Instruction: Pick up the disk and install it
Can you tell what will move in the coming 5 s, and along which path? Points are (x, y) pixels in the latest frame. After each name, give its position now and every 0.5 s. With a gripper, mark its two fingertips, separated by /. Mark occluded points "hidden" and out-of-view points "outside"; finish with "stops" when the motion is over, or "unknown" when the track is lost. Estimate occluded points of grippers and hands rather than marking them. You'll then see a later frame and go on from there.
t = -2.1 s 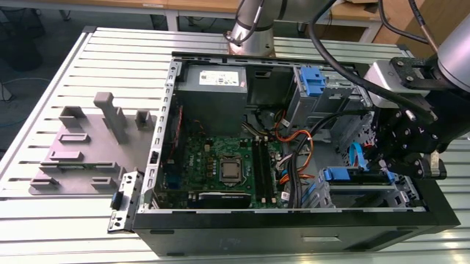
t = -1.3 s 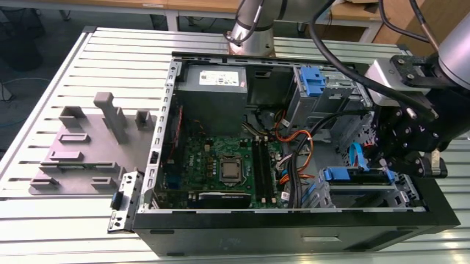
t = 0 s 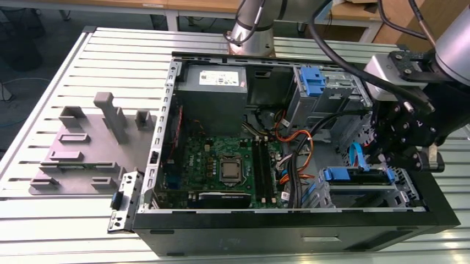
gripper: (372, 154)/(375, 161) (373, 153)/(376, 161) (372, 151)/(375, 159) (372, 150)/(375, 158) (373, 150)/(376, 158) (373, 150)/(376, 158) (372, 148)/(375, 155) (373, 147)/(376, 155) (373, 147)/(376, 155) (372, 143)/(378, 158) (374, 143)/(380, 158)

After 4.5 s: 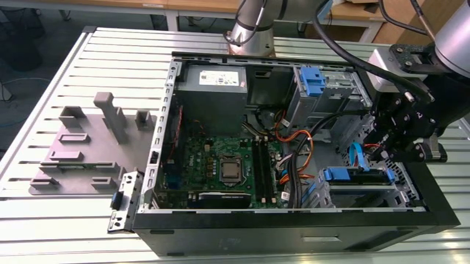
gripper: (372, 143)/(378, 158) (374, 143)/(380, 158) (380, 143)/(386, 158) (383, 143)/(390, 158) (386, 144)/(392, 158) (389, 144)/(395, 159) (388, 146)/(394, 161) (388, 146)/(394, 161) (388, 147)/(394, 161) (390, 152)/(392, 156) (390, 152)/(392, 155)

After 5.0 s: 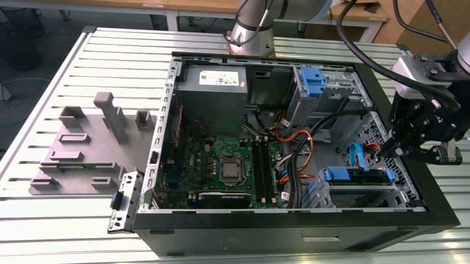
gripper: (390, 152)/(392, 155) (388, 152)/(389, 155) (383, 152)/(385, 155) (383, 153)/(384, 157) (384, 157)/(386, 161) (384, 159)/(385, 162) (385, 162)/(386, 166) stops

